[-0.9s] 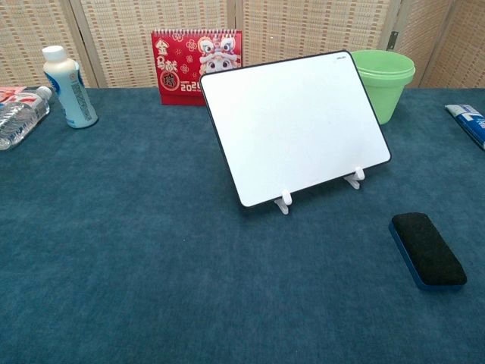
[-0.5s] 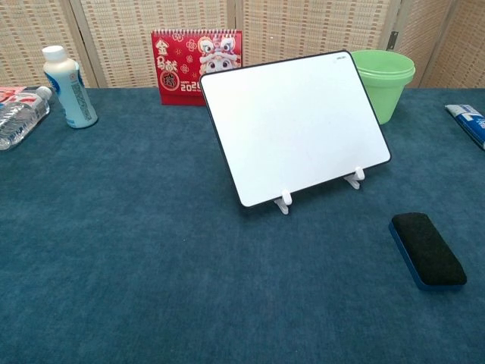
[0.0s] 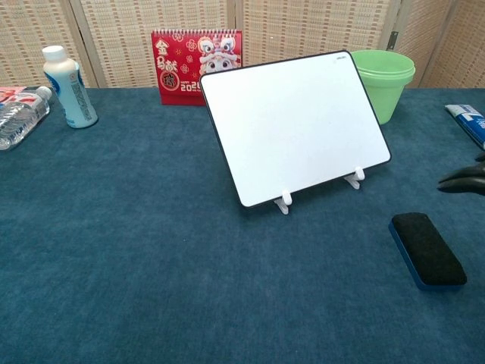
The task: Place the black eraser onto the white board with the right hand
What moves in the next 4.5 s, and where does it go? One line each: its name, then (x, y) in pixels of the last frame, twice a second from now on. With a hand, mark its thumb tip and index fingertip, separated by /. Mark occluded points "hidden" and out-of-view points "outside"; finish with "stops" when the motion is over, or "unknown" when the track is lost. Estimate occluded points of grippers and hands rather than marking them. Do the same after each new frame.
black eraser with blue base: (428, 251) (428, 251) (428, 251) (428, 251) (426, 240) (406, 190) (334, 126) (299, 115) (293, 119) (293, 120)
right robot hand: (483, 226)/(439, 188) (483, 255)/(421, 226) (468, 263)/(390, 237) (461, 266)/(397, 245) (455, 258)/(401, 238) (428, 213)/(383, 187) (343, 150)/(313, 116) (306, 137)/(279, 99) (309, 137)/(264, 77) (443, 156)/(386, 62)

